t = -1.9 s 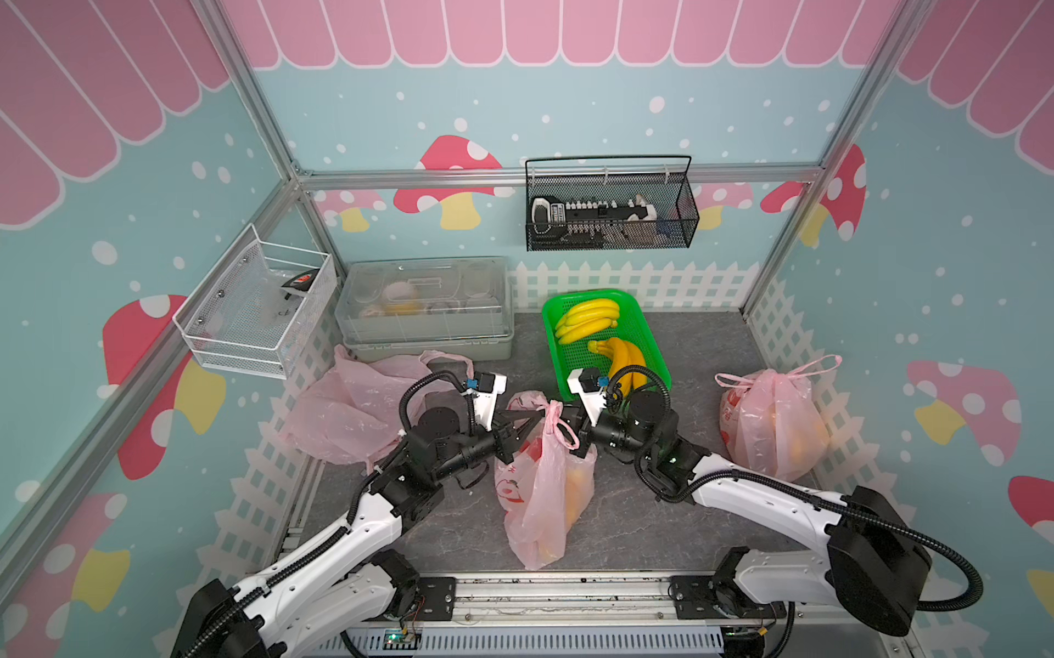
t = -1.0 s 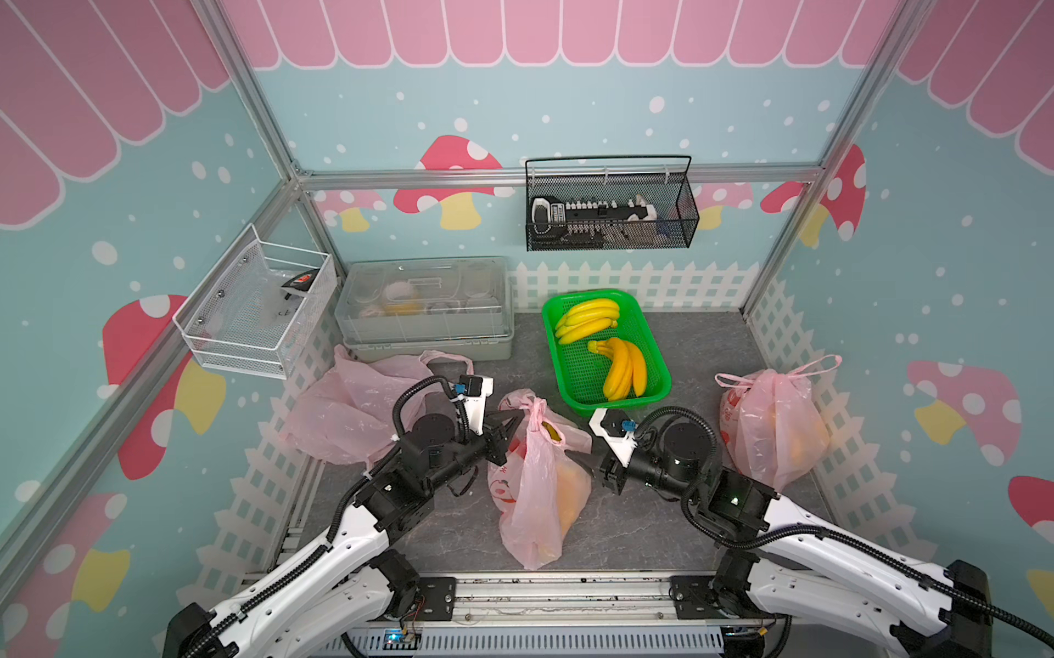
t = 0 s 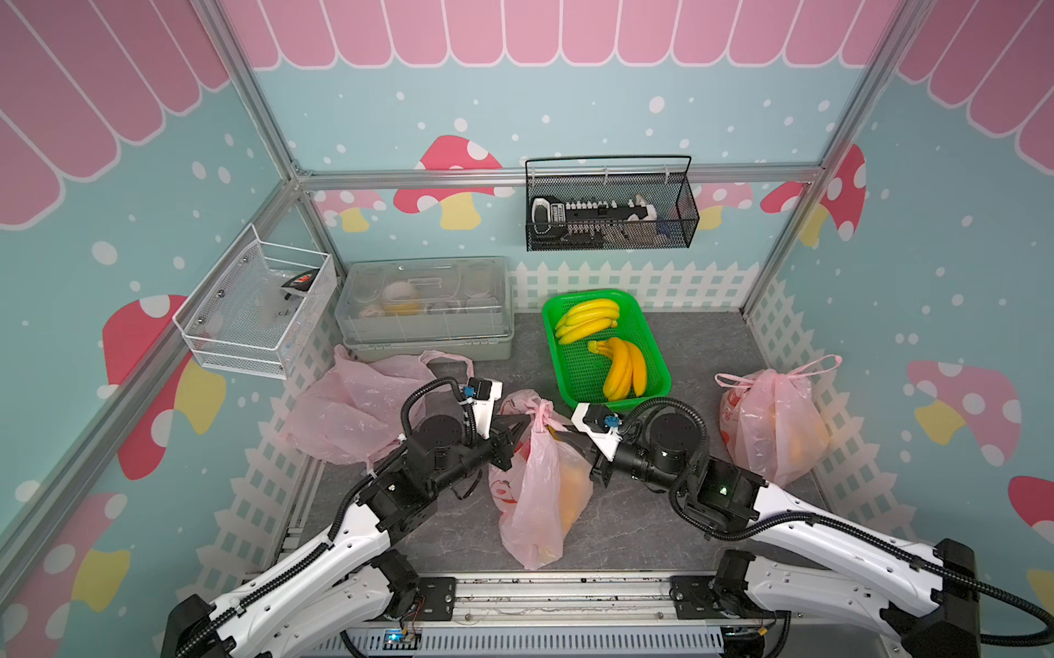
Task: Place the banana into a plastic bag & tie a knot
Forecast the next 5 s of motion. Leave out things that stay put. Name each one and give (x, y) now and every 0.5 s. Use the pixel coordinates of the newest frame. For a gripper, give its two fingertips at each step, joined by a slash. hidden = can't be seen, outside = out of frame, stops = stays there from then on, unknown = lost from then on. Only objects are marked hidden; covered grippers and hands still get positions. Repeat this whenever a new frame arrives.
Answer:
robot's left gripper: (528, 417)/(529, 418) (493, 413)/(494, 413) (478, 429)/(478, 429) (508, 428)/(522, 435) (512, 421)/(533, 430) (523, 421)/(544, 431) (531, 423)/(536, 425) stops
robot's right gripper: (556, 433)/(556, 432) (571, 426)/(571, 426) (578, 448)/(578, 448) (565, 433)/(565, 433) (562, 427)/(562, 427) (555, 423)/(555, 423) (552, 427)/(552, 427) (554, 425)/(568, 412) (549, 430)/(561, 421) (546, 419)/(546, 419) (549, 434)/(550, 434)

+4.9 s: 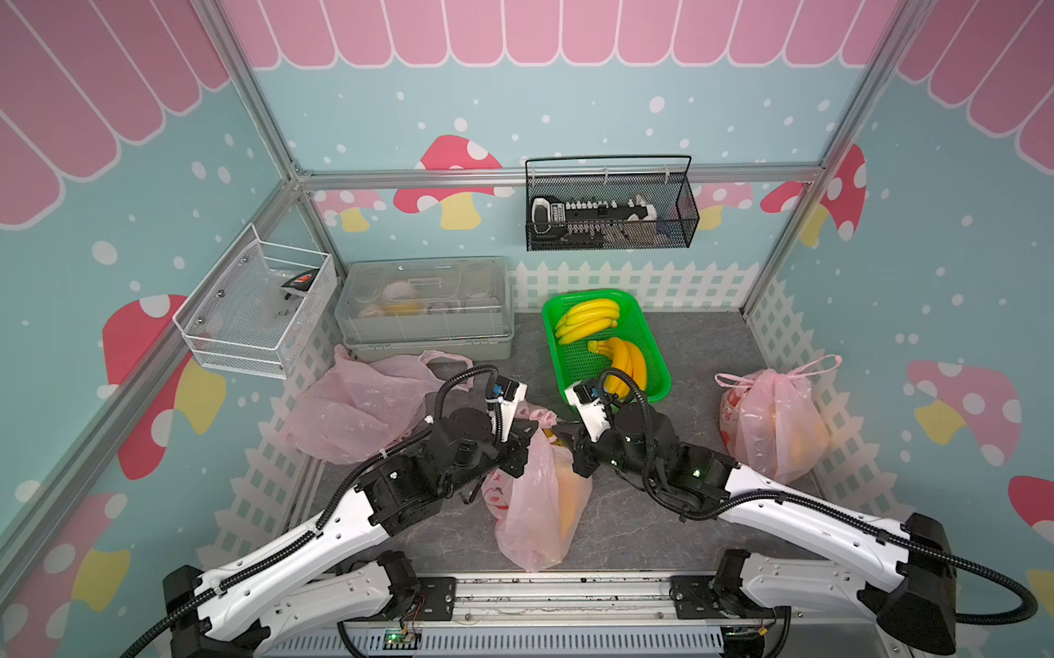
robot's left gripper: (536, 423)/(537, 424) (543, 427)/(544, 428) (532, 426)/(534, 427) (565, 411)/(565, 412) (579, 414)/(580, 415) (563, 430)/(573, 437) (541, 431)/(559, 443) (505, 417)/(524, 424) (530, 421)/(543, 428) (541, 423)/(543, 425) (543, 426)/(543, 426)
robot's right gripper: (553, 430)/(553, 430) (520, 441)/(520, 441) (503, 436)/(503, 436) (530, 416)/(530, 416) (544, 415)/(544, 415) (544, 416)/(544, 416) (544, 414)/(544, 414) (543, 413)/(543, 413) (543, 414)/(543, 414) (543, 414)/(543, 414) (548, 415)/(551, 411)

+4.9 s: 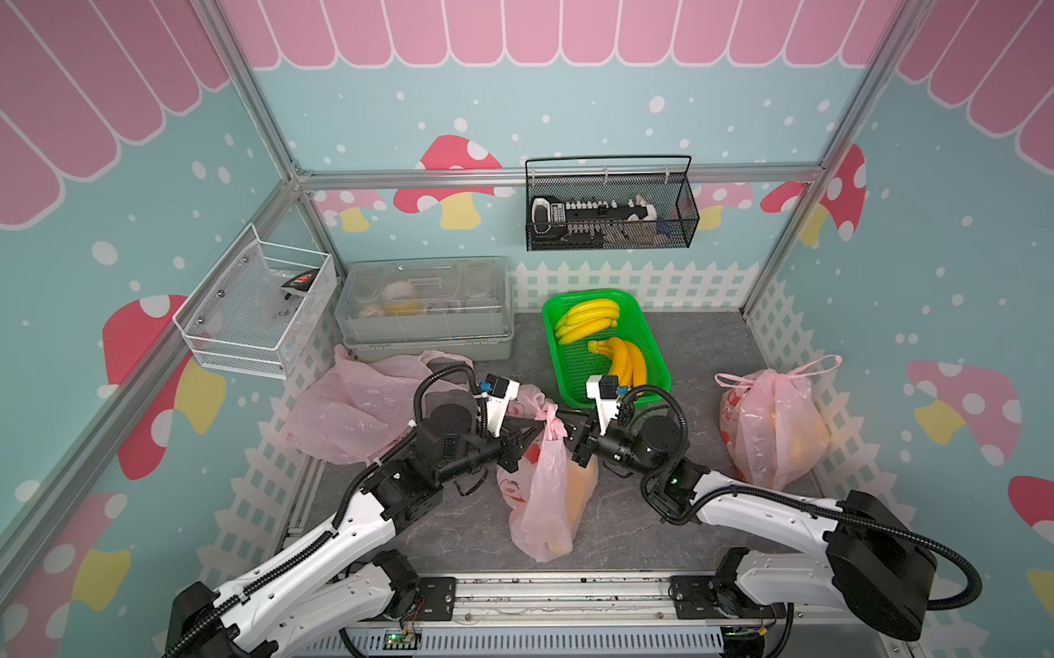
robot's left gripper: (542, 424)/(543, 425) (545, 428)/(546, 429) (545, 429)/(546, 430) (548, 432)/(548, 432) (548, 433)/(548, 433) (512, 425)/(512, 426) (468, 444)/(469, 444) (449, 450)/(450, 449) (456, 435)/(473, 431) (421, 423)/(459, 410) (373, 435)/(416, 424)
robot's right gripper: (544, 416)/(546, 413) (571, 421)/(582, 410) (572, 446)/(588, 422) (556, 437)/(571, 417) (561, 422)/(563, 420) (580, 417)/(580, 417) (600, 439)/(600, 439) (630, 442)/(630, 442) (598, 431)/(615, 423) (591, 455)/(610, 442) (597, 473)/(614, 459)

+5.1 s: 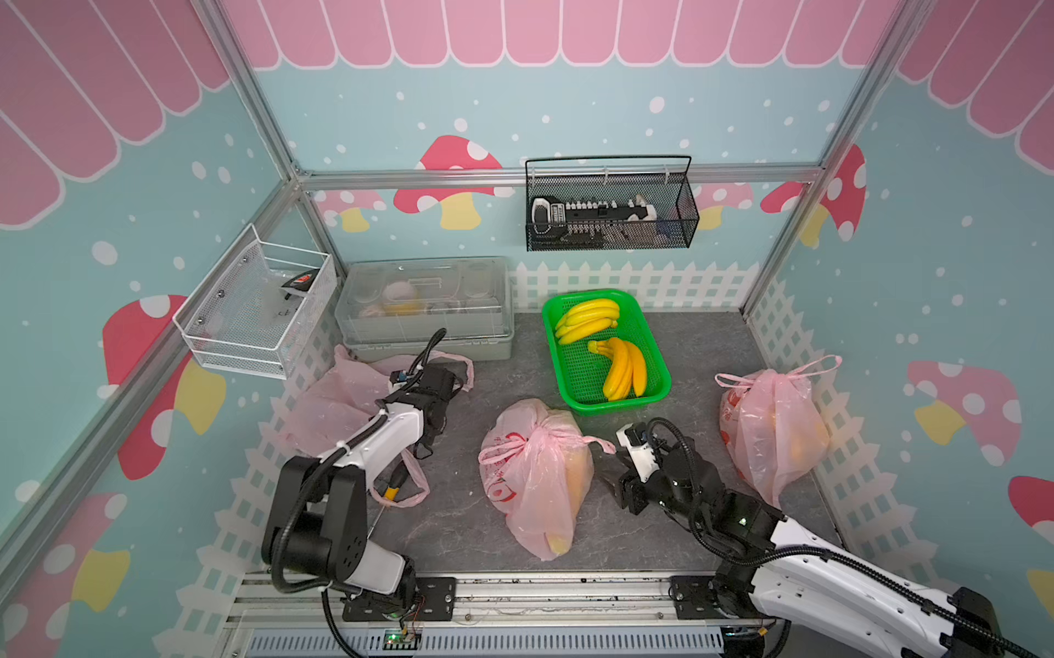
knotted pink plastic bag: (537, 475) (534, 475) (526, 472) (484, 442) (453, 430) stops
open pink plastic bag: (366, 410) (373, 408) (380, 404) (390, 388) (426, 395) (509, 383) (538, 408) stops
orange-yellow banana bunch: (622, 367) (622, 367) (622, 367) (622, 367) (622, 367) (622, 367) (622, 367) (622, 367) (617, 364) (623, 354) (644, 382)
robot's left gripper: (375, 432)/(416, 423) (394, 427)/(395, 427) (406, 384)/(407, 384) (369, 354)/(370, 354) (393, 339)/(394, 339) (491, 356)/(491, 356) (529, 374)/(530, 374) (509, 373)/(510, 373) (513, 372)/(514, 371) (515, 373)/(516, 372) (527, 362)/(528, 362)
robot's right gripper: (596, 473)/(614, 458) (588, 484)/(605, 470) (561, 481)/(576, 469) (506, 445)/(520, 434) (487, 432)/(503, 419) (590, 419)/(613, 407) (635, 410)/(662, 407) (608, 369)/(640, 368) (611, 368)/(632, 367) (619, 362)/(630, 362) (664, 373)/(677, 374)

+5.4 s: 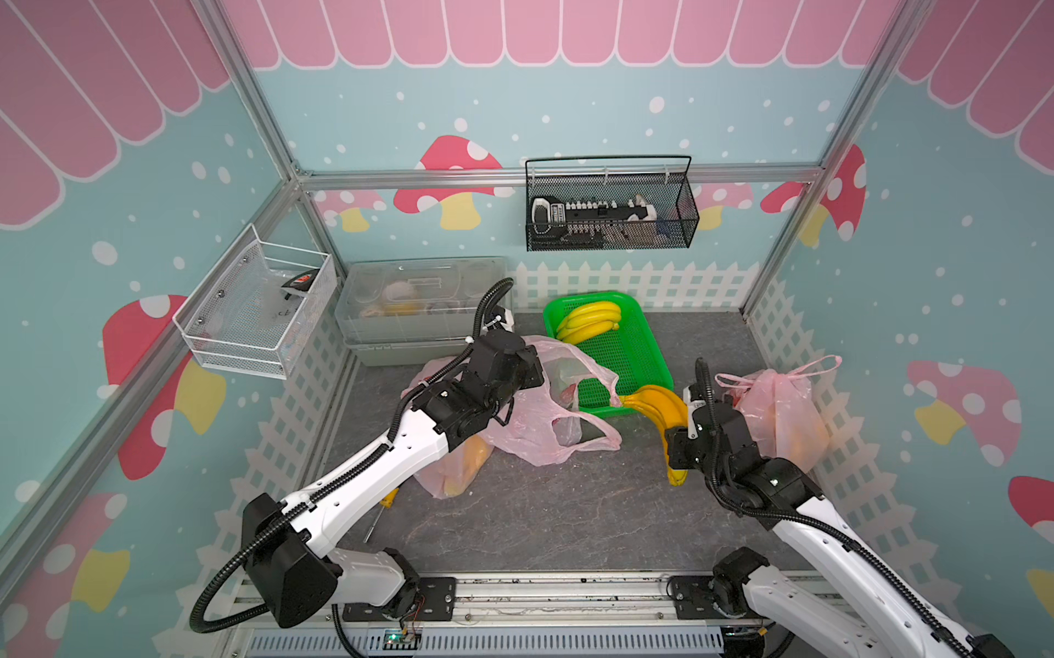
open pink plastic bag: (538, 401) (550, 401) (560, 408) (559, 411) (531, 413) (565, 428) (560, 444) (554, 442) stops
orange-yellow banana bunch: (664, 428) (618, 424) (622, 419) (608, 412) (580, 417) (582, 430) (576, 442) (579, 453) stops
robot's left gripper: (531, 352)/(532, 352) (562, 367)/(563, 367) (602, 397)/(603, 397) (578, 416)/(579, 416) (568, 419)/(568, 419) (549, 407)/(550, 407) (544, 408)/(545, 407) (526, 396)/(526, 396) (526, 398)/(526, 398) (518, 410)/(518, 410) (516, 412)/(517, 411)
robot's right gripper: (667, 433)/(679, 433) (628, 430)/(639, 430) (622, 415)/(633, 413) (601, 423)/(611, 419) (563, 415)/(573, 410) (594, 430)/(605, 427) (580, 443)/(592, 438) (607, 400)/(634, 389) (610, 349)/(642, 353) (593, 316)/(618, 331) (592, 302)/(606, 324)

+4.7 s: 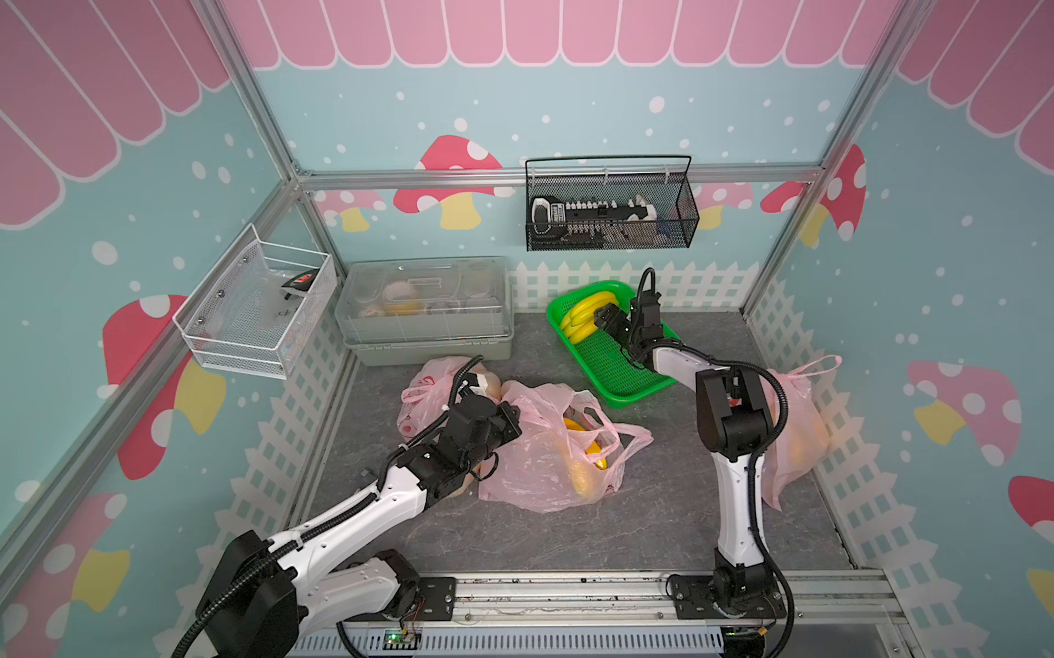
open pink plastic bag: (552, 447) (552, 447) (552, 447) (553, 447) (553, 446) (552, 445) (553, 445) (555, 447) (543, 447) (519, 447) (517, 444)
orange-yellow banana bunch: (581, 457) (581, 457) (581, 457) (579, 456) (579, 456) (581, 456) (581, 457) (580, 458) (566, 461) (538, 465) (532, 464)
bright yellow banana bunch: (590, 316) (590, 315) (590, 314) (608, 330) (625, 371) (643, 421) (637, 441) (613, 435) (587, 430) (555, 434) (539, 426)
robot's left gripper: (518, 409)/(518, 409) (516, 412)/(517, 412) (516, 413)/(517, 413) (518, 413)/(519, 413) (533, 395)/(534, 394) (531, 397)/(531, 397) (549, 399)/(550, 399) (569, 411)/(570, 411) (566, 418)/(566, 418) (534, 413)/(534, 413) (519, 410)/(520, 410)
robot's right gripper: (596, 311)/(618, 330) (589, 298)/(600, 319) (589, 299)/(594, 313) (603, 316)/(610, 328) (637, 360)/(655, 362) (649, 435)/(670, 435) (609, 467)/(628, 460) (582, 436)/(602, 428) (557, 432)/(576, 426) (535, 438)/(550, 429) (512, 431)/(525, 425)

